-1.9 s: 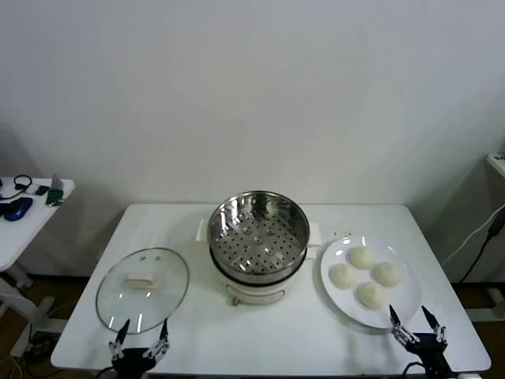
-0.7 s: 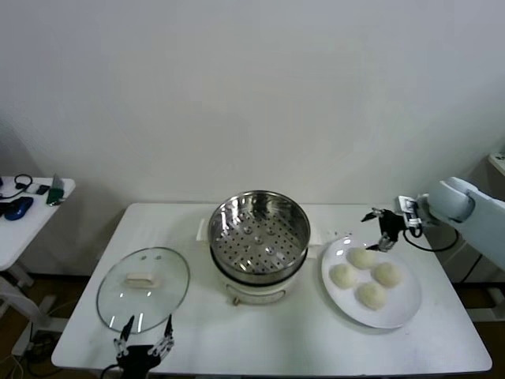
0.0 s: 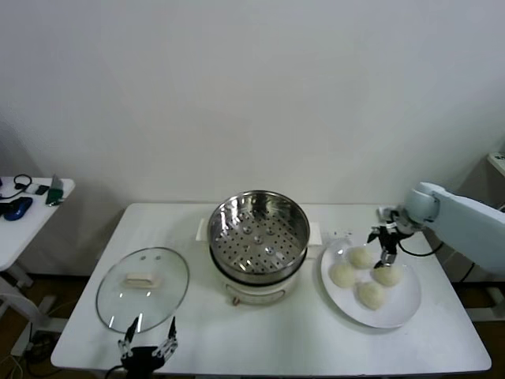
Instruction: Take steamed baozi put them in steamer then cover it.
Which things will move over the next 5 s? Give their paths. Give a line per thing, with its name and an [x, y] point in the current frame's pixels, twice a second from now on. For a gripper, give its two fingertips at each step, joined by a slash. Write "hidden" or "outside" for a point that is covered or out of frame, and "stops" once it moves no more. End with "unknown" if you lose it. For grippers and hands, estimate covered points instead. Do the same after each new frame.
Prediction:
white baozi: [361, 257] [359, 257] [357, 246] [315, 229] [274, 213] [259, 219] stops
robot's right gripper: [365, 243]/[371, 269] [359, 246]/[363, 267] [354, 230]/[360, 250] [298, 179]/[315, 199] [254, 204]/[278, 213] [246, 217]/[269, 222] [244, 209]/[271, 216] [311, 188]/[333, 211] [351, 243]/[361, 273] [349, 260]/[354, 288] [343, 264]/[346, 285]

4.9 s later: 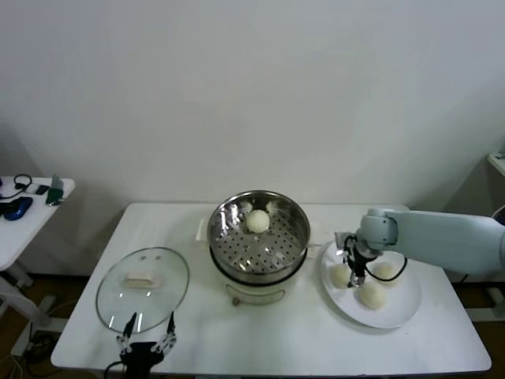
white baozi: [342, 276] [341, 265] [332, 199] [263, 212] [234, 233] [228, 235] stops
white baozi: [372, 295] [372, 295] [372, 295] [372, 295] [372, 295] [372, 295] [372, 295] [371, 295] [370, 294] [368, 292] [349, 243]
robot's right gripper: [344, 264]/[348, 287] [345, 249]/[348, 269] [323, 187]/[326, 208] [259, 206]/[263, 227] [234, 222]/[236, 243] [241, 217]/[247, 244] [335, 222]/[344, 251] [372, 267]/[381, 298] [369, 278]/[377, 307] [366, 282]/[373, 306] [348, 229]/[361, 251]

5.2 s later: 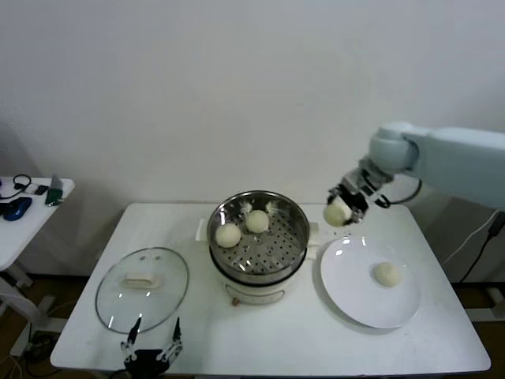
white baozi: [337, 213] [271, 231] [257, 257] stops
white baozi: [387, 274] [387, 274] [387, 274] [387, 274] [387, 274] [386, 274] [385, 274] [385, 273] [379, 263] [334, 214] [291, 218]
robot's left gripper: [140, 317]/[177, 317] [135, 315]/[173, 314] [133, 316]/[171, 315] [134, 316]/[172, 315] [135, 314]/[172, 314] [135, 312]/[173, 311] [134, 315]/[171, 314] [134, 318]/[171, 317] [134, 316]/[172, 315] [136, 310]/[173, 310] [131, 309]/[169, 308]
robot's right gripper: [320, 203]/[337, 223] [255, 233]/[281, 242] [244, 256]/[269, 260] [240, 256]/[270, 260] [287, 208]/[316, 224] [370, 222]/[387, 249] [388, 247]/[399, 275] [385, 261]/[394, 286] [382, 255]/[390, 277] [335, 198]/[343, 222] [284, 207]/[293, 232]

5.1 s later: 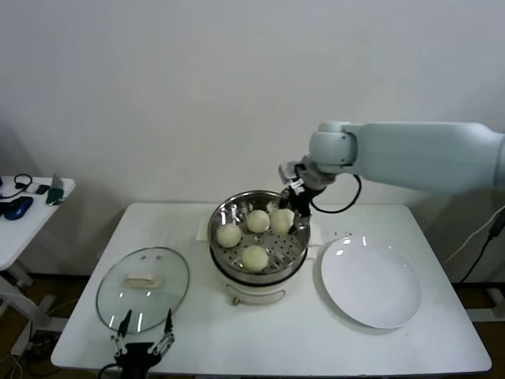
white baozi: [282, 221] [280, 232] [279, 237] stops
robot's left gripper: [130, 310]/[168, 308] [129, 311]/[167, 309] [129, 310]/[167, 308] [128, 306]/[166, 305] [131, 288]/[168, 289] [130, 275]/[168, 279] [111, 267]/[147, 277] [125, 273]/[141, 289] [129, 267]/[138, 284] [131, 265]/[137, 277] [134, 270]/[135, 272]
robot's right gripper: [281, 212]/[290, 236] [279, 226]/[287, 248] [276, 215]/[285, 242] [270, 163]/[263, 191] [332, 147]/[309, 165] [387, 201]/[359, 210] [406, 265]/[376, 269] [405, 294]/[374, 295] [405, 306]/[373, 306] [405, 311]/[373, 310] [404, 312]/[371, 312]

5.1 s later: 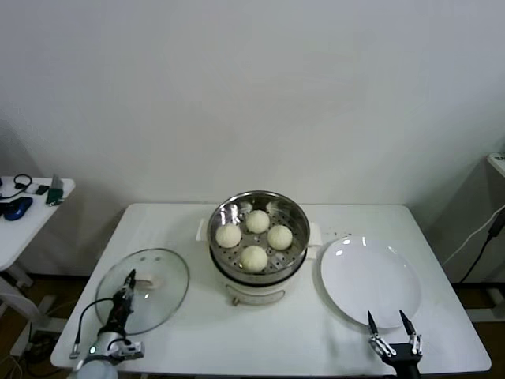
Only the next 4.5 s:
glass lid with cream handle: [142, 291] [136, 265] [161, 232] [222, 222] [255, 227] [259, 231] stops
robot's left gripper: [134, 270]/[135, 272] [119, 245]/[120, 247] [139, 203]/[141, 206] [211, 194]/[211, 196] [249, 201]/[249, 203] [252, 205]/[252, 207] [252, 206]/[252, 208] [252, 202]/[253, 210] [242, 203]/[253, 227] [171, 215]/[203, 230]
robot's right gripper: [405, 312]/[372, 311] [407, 309]/[375, 308] [406, 305]/[373, 305] [408, 302]/[375, 301] [409, 302]/[376, 301] [411, 304]/[378, 303] [413, 304]/[379, 303] [412, 304]/[378, 303] [413, 304]/[380, 302] [409, 300]/[375, 298]

